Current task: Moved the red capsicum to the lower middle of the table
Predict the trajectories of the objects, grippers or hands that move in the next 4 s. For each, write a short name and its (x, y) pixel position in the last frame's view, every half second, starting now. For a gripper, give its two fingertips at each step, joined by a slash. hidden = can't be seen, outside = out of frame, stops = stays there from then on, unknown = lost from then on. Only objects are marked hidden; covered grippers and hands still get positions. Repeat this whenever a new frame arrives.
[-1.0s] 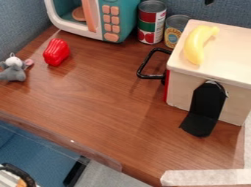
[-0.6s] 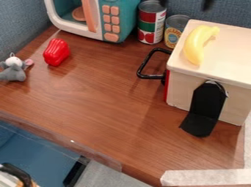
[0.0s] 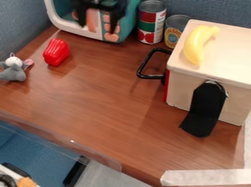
red capsicum: (56, 52) (57, 52) (60, 52) (68, 51) (68, 51) (68, 51) (68, 51) (74, 55) (86, 78)
black robot gripper: (82, 27)/(112, 33) (37, 48)/(63, 48) (22, 54)/(45, 55) (31, 49)/(55, 51) (44, 47)/(69, 48) (53, 50)/(80, 51) (53, 60)/(78, 61) (62, 64)/(84, 66) (72, 86)/(96, 92)

